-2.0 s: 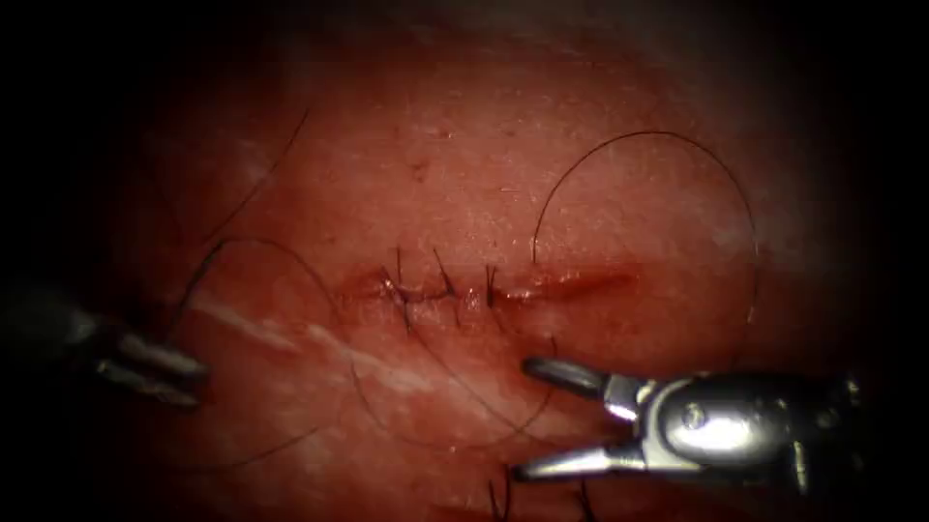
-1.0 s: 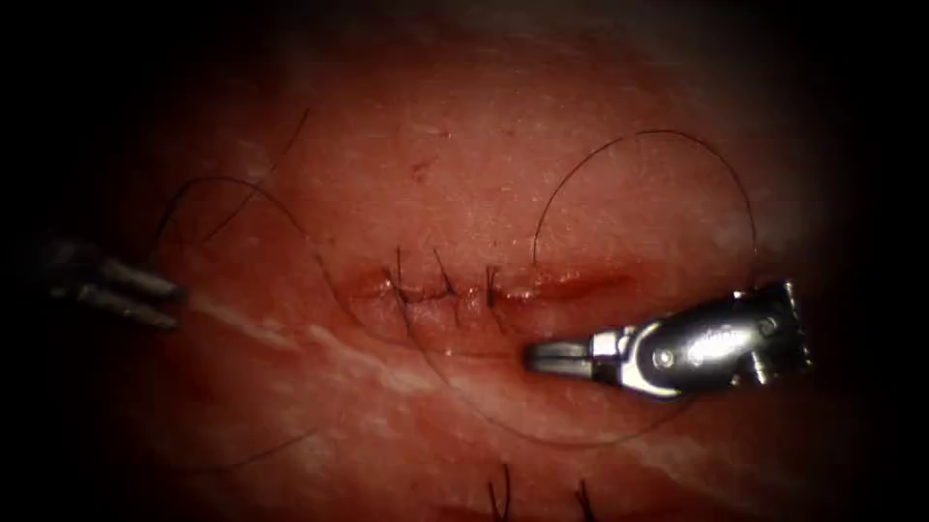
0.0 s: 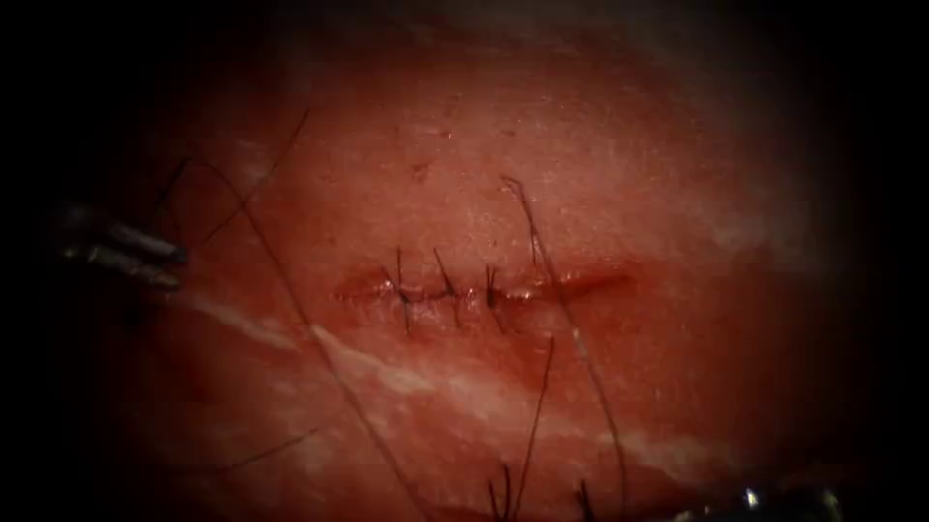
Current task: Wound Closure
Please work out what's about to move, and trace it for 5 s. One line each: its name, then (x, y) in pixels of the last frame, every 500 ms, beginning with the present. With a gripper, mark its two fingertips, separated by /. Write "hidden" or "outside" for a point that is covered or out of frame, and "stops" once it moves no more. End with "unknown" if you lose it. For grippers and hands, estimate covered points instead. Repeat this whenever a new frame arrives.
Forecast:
black suture thread: (421, 344) (472, 297) (479, 287) (449, 259) (443, 254) (397, 323) (392, 341) (376, 341) stops
right gripper: outside (544, 416)/(543, 518) (534, 300)/(521, 387) (533, 408)/(531, 433) (527, 459)/(527, 474) outside (516, 474)/(514, 500) (565, 304)/(553, 393) (568, 302)/(559, 384) (586, 303)/(578, 386) (562, 323)/(556, 391)

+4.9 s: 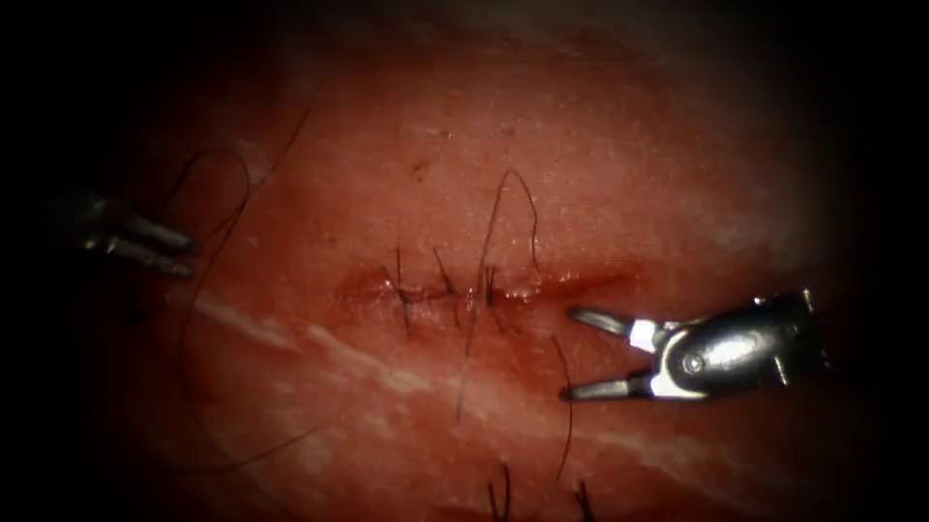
curved suture needle: (177, 196) (177, 196) (177, 194) (178, 194) (179, 194) (179, 194) (180, 195) (181, 196) (211, 210) (235, 219) (258, 222)
black suture thread: (377, 341) (366, 338) (367, 338) (368, 338) (367, 331) (376, 332) (404, 337) (421, 341) (389, 348) (385, 355) (391, 343)
left gripper: (197, 246)/(192, 274) (197, 246)/(192, 274) (197, 245)/(192, 273) (198, 245)/(193, 273) (199, 245)/(193, 273) (199, 247)/(193, 274) (201, 247)/(195, 274) (202, 248)/(196, 274) (234, 261)/(228, 289) (261, 271)/(255, 299) (290, 275)/(285, 302)
right gripper: (569, 312)/(562, 394) (534, 367)/(534, 378) (531, 413)/(531, 426) (548, 347)/(541, 405) (544, 345)/(541, 380) (552, 378)/(552, 390) (544, 435)/(544, 447) (541, 471)/(541, 484) (537, 497)/(537, 510) (633, 373)/(631, 429) (581, 338)/(581, 374)

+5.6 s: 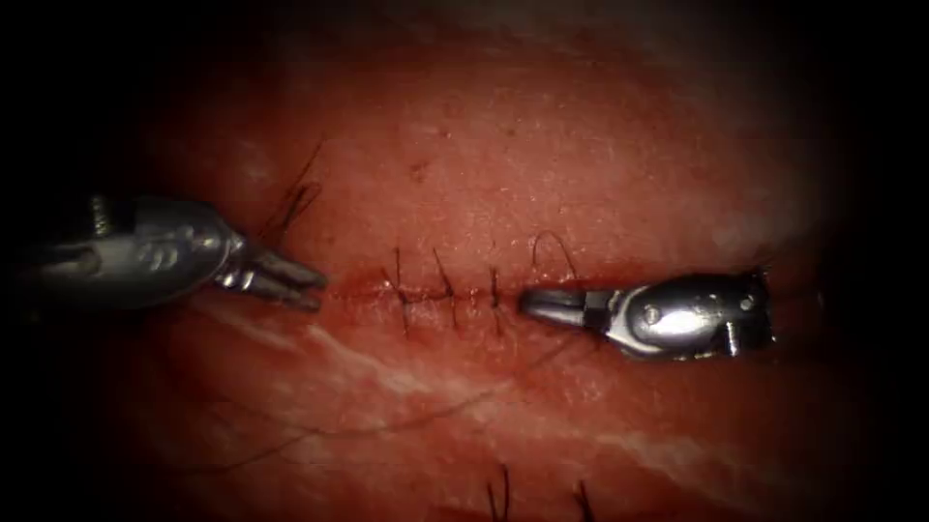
curved suture needle: (286, 226) (435, 251) (585, 276) (590, 279) (594, 283) (594, 285) (592, 286) (589, 286) (569, 287) (525, 287) (514, 273)
black suture thread: (399, 328) (425, 335) (450, 342) (499, 264) (549, 185) (565, 169) (572, 168) (575, 169) (577, 181) (572, 210) (574, 239)
left gripper: (325, 280)/(319, 306) (311, 202)/(309, 323) (298, 125)/(299, 341) (292, 92)/(299, 271) (286, 59)/(299, 201) (313, 28)/(337, 154) (344, 3)/(378, 116) (367, 7)/(391, 74) (401, 30)/(404, 43) (424, 58)/(425, 71) (471, 104)/(474, 117)
right gripper: (520, 297)/(520, 309) (560, 314)/(560, 326) (599, 331)/(599, 342) (597, 336)/(597, 347) (596, 341)/(596, 353) (586, 346)/(586, 357) (575, 350)/(575, 362) (567, 353)/(567, 364) (610, 319)/(609, 331) (711, 232)/(710, 246) (588, 233)/(586, 248)

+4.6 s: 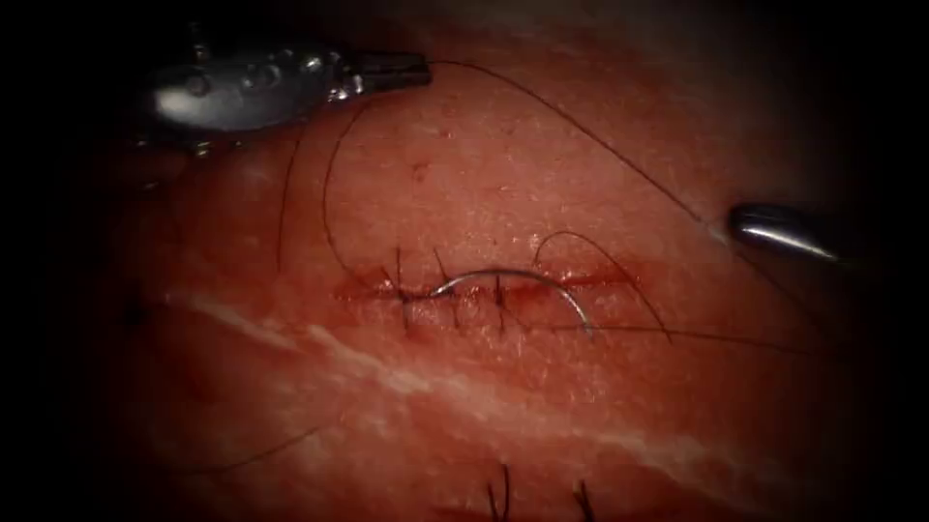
curved suture needle: (517, 287) (514, 270) (501, 273) (499, 280) (499, 299) (490, 280) (500, 293) (520, 314) (544, 339) (536, 344) (528, 350)
black suture thread: (570, 216) (575, 245) (581, 271) (610, 260) (607, 278) (598, 251) (596, 247) (609, 272) (630, 327) (592, 324) (555, 321)
left gripper: (428, 64)/(430, 77) (482, 115)/(485, 128) (511, 158)/(514, 171) (534, 191)/(536, 206) (558, 192)/(559, 208) (570, 114)/(572, 130) (570, 169)/(571, 183) (587, 266)/(588, 280) (612, 392)/(613, 408) (557, 378)/(558, 394) (502, 364)/(503, 380)
right gripper: (732, 215)/(730, 229) (552, 238)/(550, 252) (517, 207)/(515, 225) (554, 97)/(520, 188) (552, 137)/(532, 230) (551, 179)/(527, 277) (575, 140)/(547, 240) (616, 144)/(581, 242) (656, 201)/(616, 287) (591, 212)/(568, 265) (527, 224)/(519, 242)

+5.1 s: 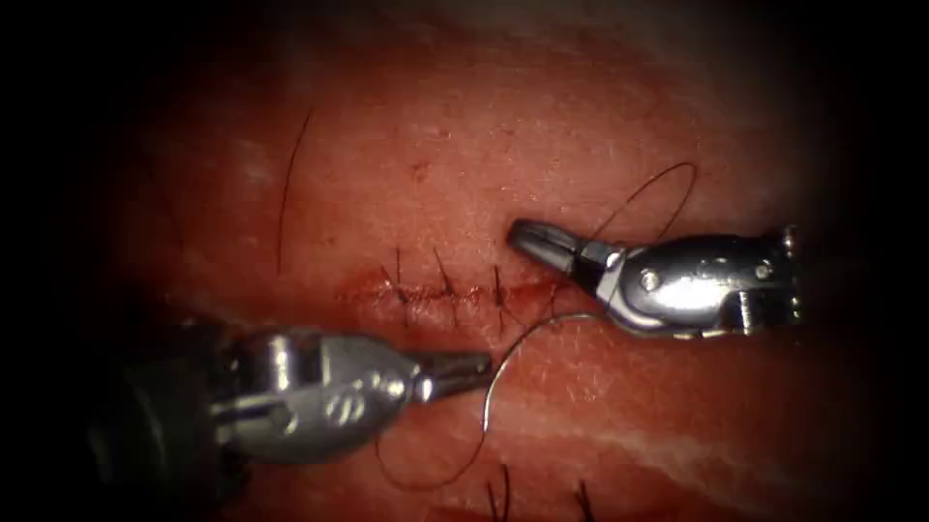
curved suture needle: (527, 351) (481, 303) (435, 256) (391, 201) (358, 118) (335, 48) (331, 17) hidden hidden hidden hidden
black suture thread: (547, 320) (510, 256) (474, 191) (450, 142) (477, 155) (499, 162) (510, 170) (512, 190) (514, 208) (522, 224) (516, 224)
right gripper: (514, 226)/(509, 238) (522, 247)/(517, 259) (529, 268)/(524, 279) (537, 289)/(531, 301) (545, 314)/(539, 325) (552, 329)/(546, 339) (555, 342)/(549, 352) (552, 378)/(544, 389) (547, 411)/(539, 421) (573, 404)/(539, 449) (613, 378)/(568, 458)

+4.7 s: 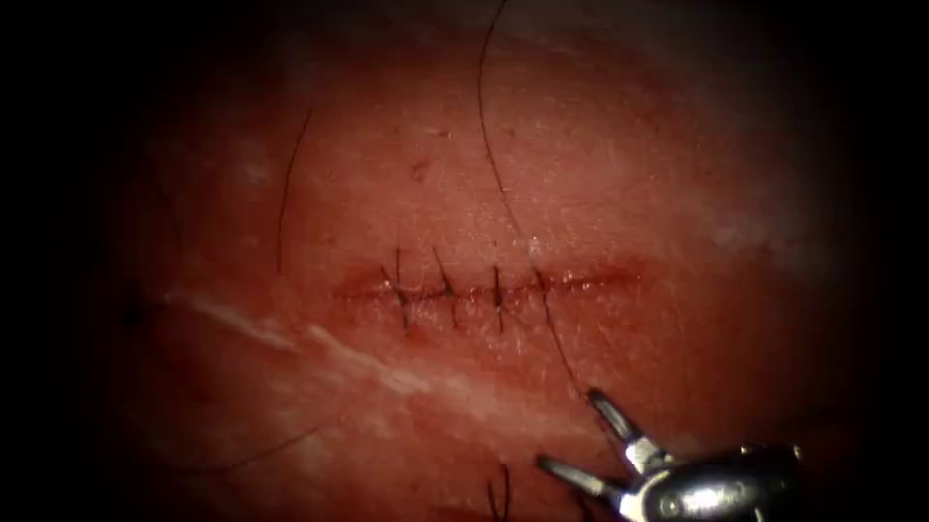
curved suture needle: hidden (319, 29) (322, 38) (335, 67) (331, 67) (322, 58) (322, 58) (322, 58) (322, 58) (322, 58) (309, 110)
black suture thread: (527, 231) (509, 220) (516, 190) (533, 204) (540, 209) (544, 210) (541, 262) (537, 278) (533, 287) (525, 289) (514, 290)
left gripper: outside outside (372, 173)/(372, 187) (442, 280)/(442, 296) (464, 266)/(465, 280) (469, 213)/(470, 226) (464, 223)/(466, 236) (460, 228)/(460, 239) (459, 231)/(459, 244) (454, 235)/(454, 248) (433, 351)/(433, 363)
right gripper: (591, 391)/(540, 461) (628, 370)/(586, 456) (590, 255)/(570, 316) (548, 146)/(541, 184) (534, 193)/(541, 227) (525, 277)/(549, 312) (514, 368)/(578, 425) (547, 396)/(613, 445) (570, 423)/(621, 454) (578, 449)/(586, 457) (561, 418)/(569, 426)

